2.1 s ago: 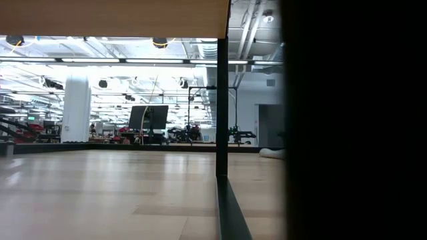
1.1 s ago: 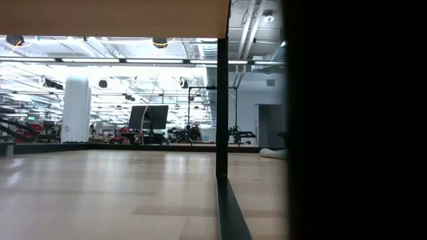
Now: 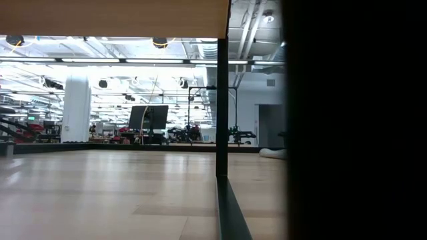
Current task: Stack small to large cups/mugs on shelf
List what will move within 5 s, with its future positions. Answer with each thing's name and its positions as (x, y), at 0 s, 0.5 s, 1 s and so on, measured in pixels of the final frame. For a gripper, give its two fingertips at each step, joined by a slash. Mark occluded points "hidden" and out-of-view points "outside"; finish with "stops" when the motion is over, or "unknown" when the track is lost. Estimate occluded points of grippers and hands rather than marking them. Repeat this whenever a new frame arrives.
robot's left gripper: outside outside outside outside outside outside outside outside outside outside (91, 16)/(95, 12)
robot's right gripper: (330, 135)/(342, 137) (330, 135)/(342, 137) (330, 135)/(342, 137) (330, 135)/(342, 137) (330, 135)/(342, 137) (330, 135)/(342, 137) (330, 135)/(342, 137) (326, 134)/(336, 135) (318, 125)/(328, 126) (304, 102)/(310, 104) (306, 80)/(311, 83)

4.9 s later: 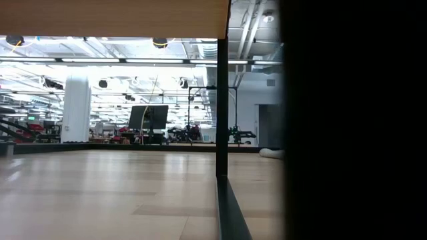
robot's left gripper: (91, 15)/(94, 9) (88, 26)/(95, 24) (92, 35)/(99, 32) (98, 47)/(107, 46) (107, 65)/(118, 66) (107, 68)/(116, 67) (95, 57)/(104, 55) (102, 80)/(112, 80) (104, 77)/(113, 76) stops
robot's right gripper: (305, 83)/(311, 86) (316, 83)/(323, 86) (316, 80)/(321, 84) (316, 80)/(321, 84) (320, 81)/(325, 84) (323, 73)/(326, 78) (328, 78)/(333, 83) (332, 82)/(340, 86) (328, 83)/(336, 86) stops

